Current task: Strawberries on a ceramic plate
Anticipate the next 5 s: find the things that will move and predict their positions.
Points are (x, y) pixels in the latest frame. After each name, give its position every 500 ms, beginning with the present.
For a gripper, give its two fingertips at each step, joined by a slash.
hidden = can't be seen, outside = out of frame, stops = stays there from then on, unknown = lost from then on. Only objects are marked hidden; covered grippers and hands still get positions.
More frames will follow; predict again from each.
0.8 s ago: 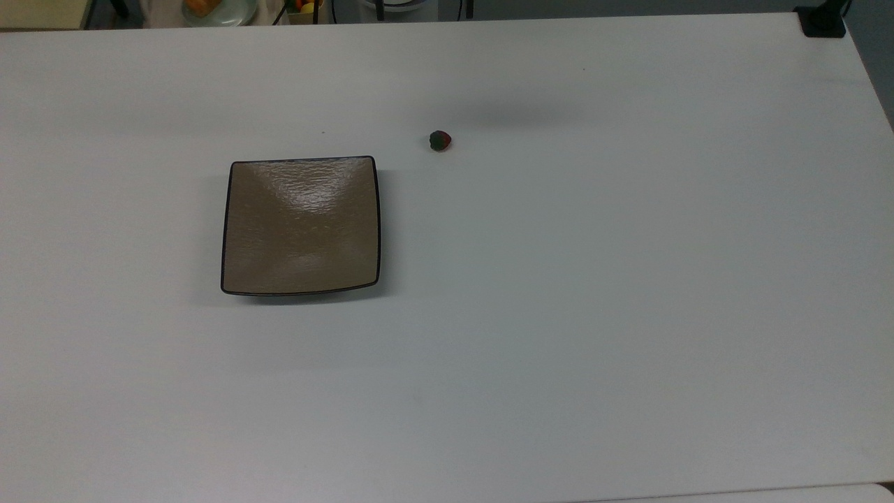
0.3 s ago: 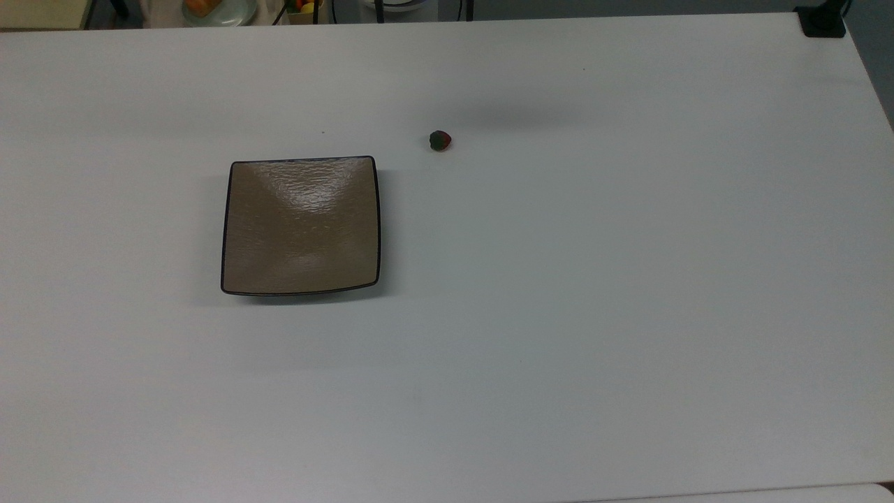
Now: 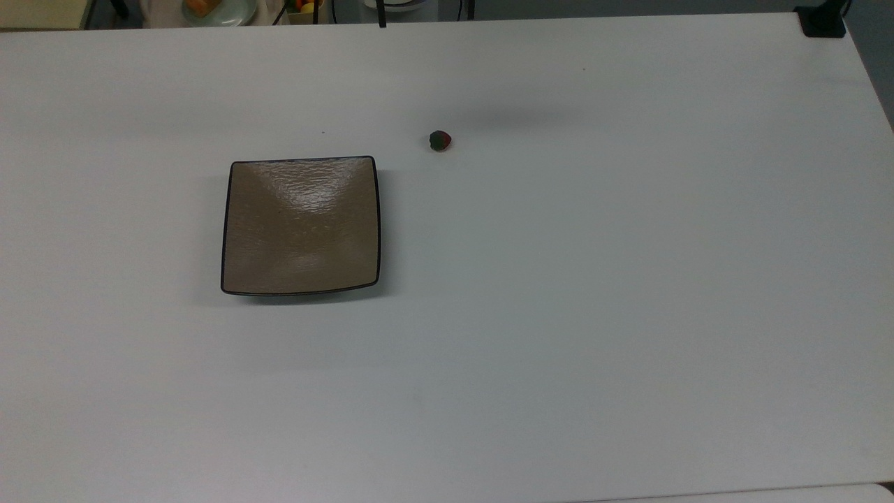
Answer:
gripper: (383, 18)/(462, 11) (387, 39)/(454, 10) (396, 59)/(445, 17) (414, 70)/(455, 26) (429, 87)/(465, 42) (428, 125)/(459, 84) (427, 138)/(454, 100) (434, 142)/(453, 114) (437, 149)/(450, 128) (440, 150)/(449, 135) (434, 139)/(444, 124)

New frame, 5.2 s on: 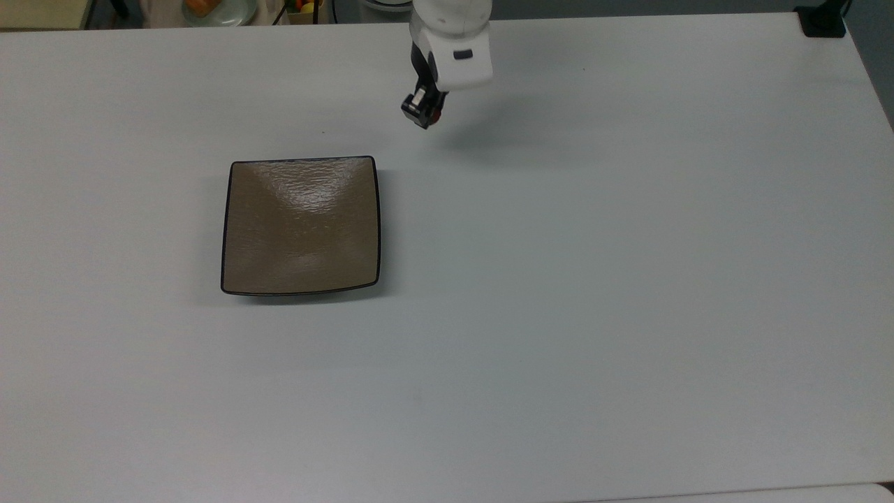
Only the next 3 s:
red strawberry: (430, 115) (379, 90) (321, 155) (310, 216) (312, 237) (317, 245) (317, 245)
gripper: (422, 122)/(434, 107) (366, 96)/(384, 81) (309, 162)/(330, 148) (301, 225)/(321, 212) (300, 245)/(322, 231) (274, 218)/(335, 193) (334, 48)/(410, 36)

